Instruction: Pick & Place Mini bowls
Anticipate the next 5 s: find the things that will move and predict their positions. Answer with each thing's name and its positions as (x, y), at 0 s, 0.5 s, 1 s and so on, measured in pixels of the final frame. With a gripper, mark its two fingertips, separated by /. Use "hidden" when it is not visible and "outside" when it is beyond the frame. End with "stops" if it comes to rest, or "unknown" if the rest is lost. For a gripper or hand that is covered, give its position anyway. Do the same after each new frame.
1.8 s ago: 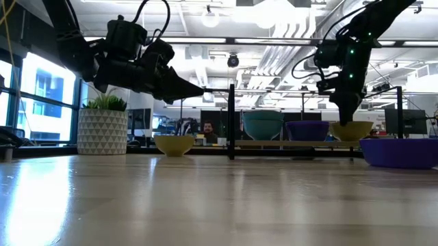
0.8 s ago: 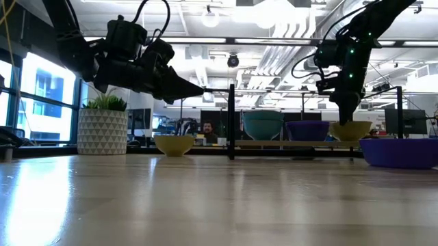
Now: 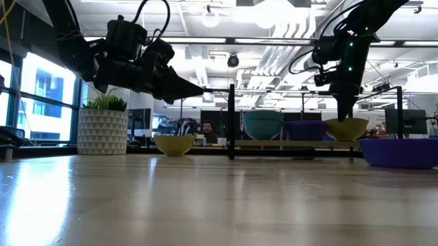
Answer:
robot's left gripper: (204, 92)/(204, 92) (204, 92)/(204, 92) (204, 91)/(204, 91) (205, 86)/(205, 86) (208, 81)/(208, 81) (209, 81)/(209, 81) (208, 85)/(208, 85) stops
robot's right gripper: (341, 121)/(341, 121) (342, 122)/(343, 121) (347, 121)/(348, 120) (317, 87)/(318, 89) (299, 76)/(299, 76) (342, 78)/(341, 80) outside outside outside outside (336, 118)/(336, 119)

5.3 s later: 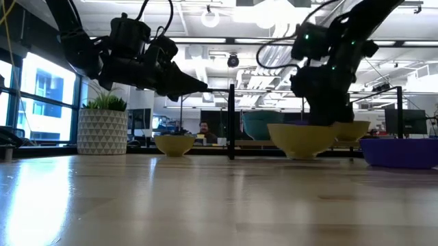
yellow bowl: (302, 140) (309, 148) (309, 148) (309, 148) (309, 148) (309, 148) (309, 147) (310, 147) (311, 146) (321, 106) (333, 89)
robot's right gripper: (309, 137)/(310, 137) (315, 144)/(316, 145) (307, 115)/(311, 118) (320, 104)/(318, 107) (321, 132)/(313, 126) (317, 144)/(315, 141) (313, 142)/(313, 142) (318, 145)/(315, 142) (319, 150)/(319, 150) (315, 86)/(315, 86) (331, 89)/(331, 89)

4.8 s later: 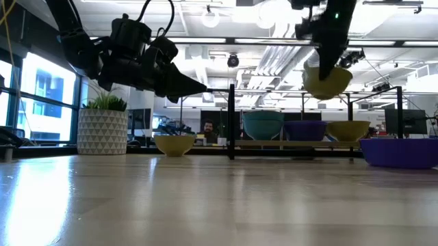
yellow bowl: (327, 82) (341, 100) (341, 106) (342, 112) (344, 117) (346, 122) stops
robot's right gripper: (323, 81)/(323, 81) (336, 100)/(336, 100) (340, 107)/(340, 107) (339, 112)/(339, 112) (345, 122)/(345, 121) (342, 122)/(343, 121) (344, 122)/(345, 121) (340, 114)/(341, 113) stops

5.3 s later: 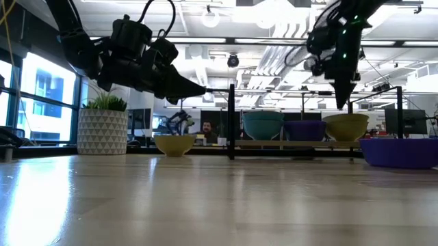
teal bowl: hidden hidden hidden hidden hidden hidden hidden hidden (76, 98) (221, 118) (228, 129)
robot's left gripper: (205, 91)/(205, 91) (203, 99)/(203, 99) (188, 86)/(188, 86) (130, 99)/(130, 99) (33, 89)/(23, 79) outside outside outside (100, 118)/(101, 117) (211, 128)/(212, 127) (201, 141)/(202, 140)
robot's right gripper: (340, 108)/(341, 108) (297, 78)/(297, 79) (291, 60)/(291, 60) (294, 48)/(294, 49) (298, 42)/(298, 42) (301, 37)/(301, 38) (302, 43)/(302, 43) stops

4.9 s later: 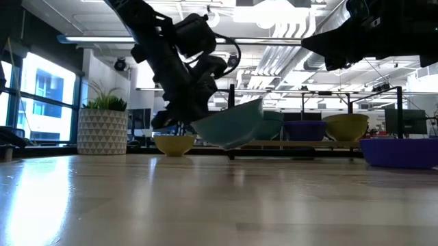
teal bowl: (229, 126) (223, 142) (223, 144) (224, 146) (224, 146) (224, 146) (224, 146) (224, 146) (224, 146) (224, 146) (230, 141)
robot's left gripper: (208, 137)/(209, 136) (198, 143)/(201, 141) (197, 143)/(201, 140) (188, 147)/(200, 137) (181, 113)/(183, 112) (174, 101)/(174, 101) (177, 92)/(177, 92) stops
robot's right gripper: (301, 43)/(301, 44) (301, 43)/(301, 44) (301, 44)/(301, 44) (301, 43)/(301, 44) (302, 54)/(302, 54) (286, 65)/(285, 65) (273, 94)/(273, 98) (258, 106)/(252, 105) (252, 126)/(243, 122) (255, 150)/(246, 144) (245, 144)/(243, 143)

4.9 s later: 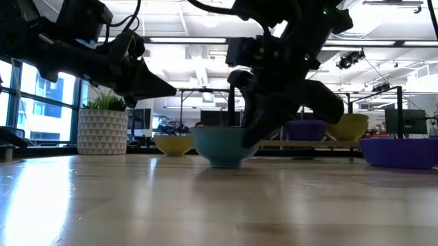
teal bowl: (226, 146) (246, 122) (259, 107) (271, 93) (269, 102) (264, 111) (263, 113) stops
robot's right gripper: (246, 145)/(243, 143) (259, 117)/(258, 116) (291, 57)/(291, 57) (274, 80)/(274, 80) (265, 101)/(265, 101) (264, 107)/(264, 107) (263, 112)/(263, 112) (263, 110)/(262, 109) (265, 98)/(264, 97) (264, 100)/(264, 100) (262, 102)/(262, 102)

